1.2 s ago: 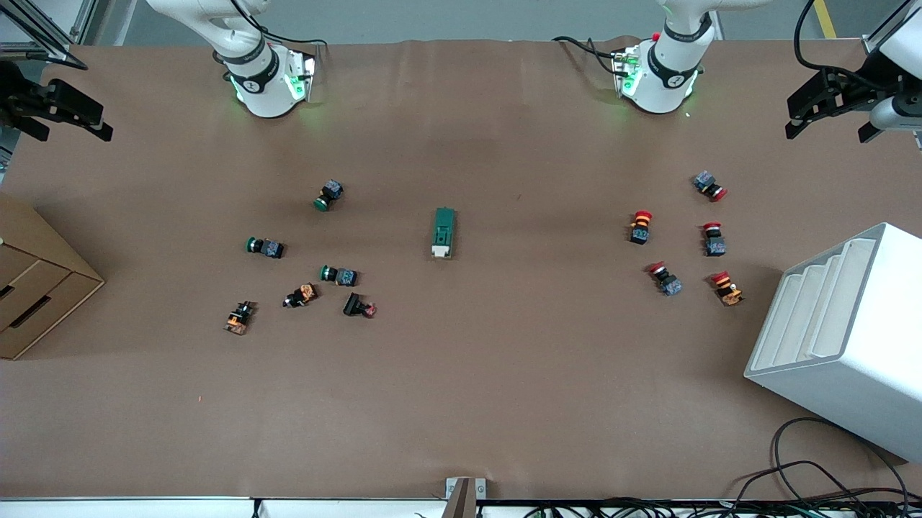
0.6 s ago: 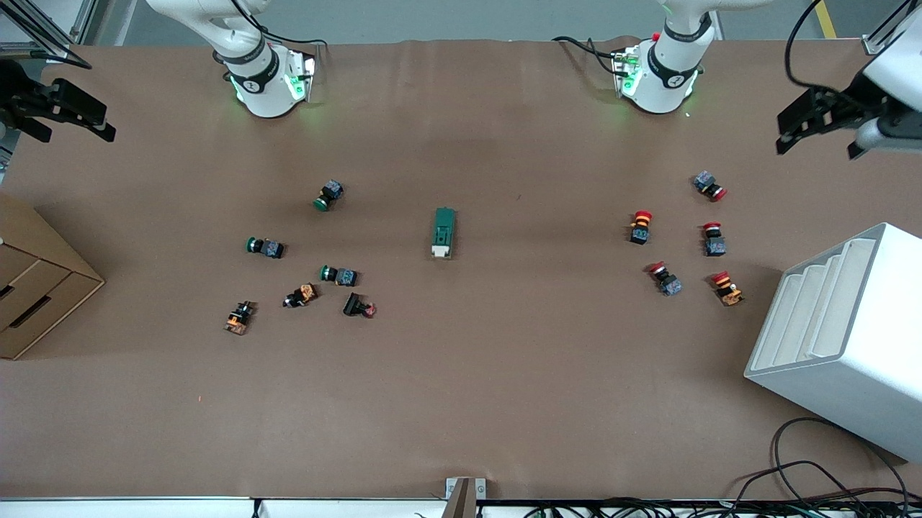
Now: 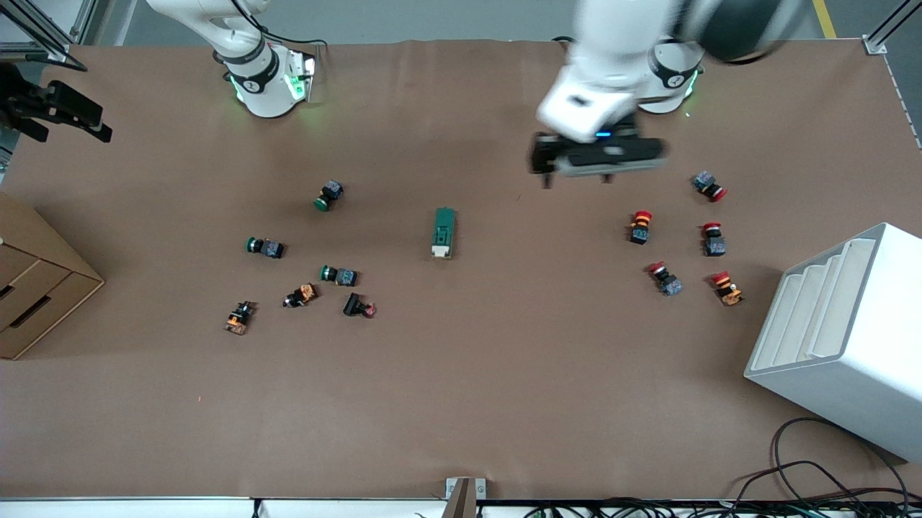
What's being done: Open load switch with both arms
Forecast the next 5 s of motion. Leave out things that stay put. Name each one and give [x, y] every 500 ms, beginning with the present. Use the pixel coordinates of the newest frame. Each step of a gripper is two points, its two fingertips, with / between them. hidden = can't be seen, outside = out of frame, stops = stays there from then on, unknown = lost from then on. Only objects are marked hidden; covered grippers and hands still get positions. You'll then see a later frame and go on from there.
robot's left gripper: [547, 184]/[602, 179] [438, 186]/[481, 177] [421, 189]/[457, 182] [429, 195]/[463, 193] [426, 203]/[459, 205] stops
robot's right gripper: [51, 138]/[109, 138] [83, 184]/[136, 185] [172, 200]/[219, 213] [313, 217]/[348, 245] [399, 236]/[412, 273] [432, 233]/[439, 269] [426, 204]/[435, 240] [430, 185]/[440, 221] [432, 180]/[443, 215] [432, 184]/[443, 218] [376, 212]/[403, 243]

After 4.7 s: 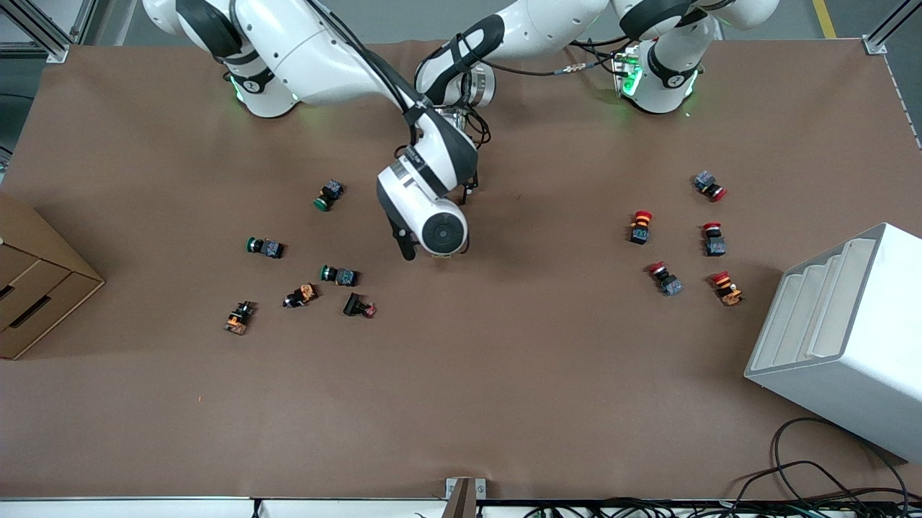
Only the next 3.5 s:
robot's left gripper: [429, 203]/[463, 205] [428, 204]/[461, 206] [417, 208]/[452, 205] [410, 213]/[455, 204] [537, 251]/[595, 241] [683, 223]/[748, 218] [761, 172]/[827, 172] [773, 151]/[837, 154]
robot's right gripper: [429, 190]/[442, 224] [326, 227]/[360, 255] [180, 254]/[227, 264] [81, 252]/[134, 251] [57, 237]/[114, 237] [66, 227]/[122, 227] [65, 206]/[122, 205] [49, 168]/[108, 168]

